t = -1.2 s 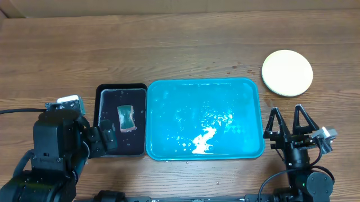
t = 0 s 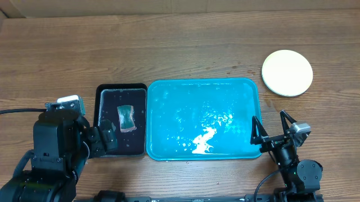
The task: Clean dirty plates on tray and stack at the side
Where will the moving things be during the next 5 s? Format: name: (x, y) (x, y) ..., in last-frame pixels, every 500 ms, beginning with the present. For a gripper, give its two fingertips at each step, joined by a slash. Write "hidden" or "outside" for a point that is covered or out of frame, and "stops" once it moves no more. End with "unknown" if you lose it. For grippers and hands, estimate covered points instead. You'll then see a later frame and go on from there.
robot's left gripper: (68, 132)/(106, 123) (68, 132)/(106, 123) (72, 99)/(109, 90) (99, 108)/(126, 104) (100, 114)/(126, 113) (107, 121)/(131, 117) stops

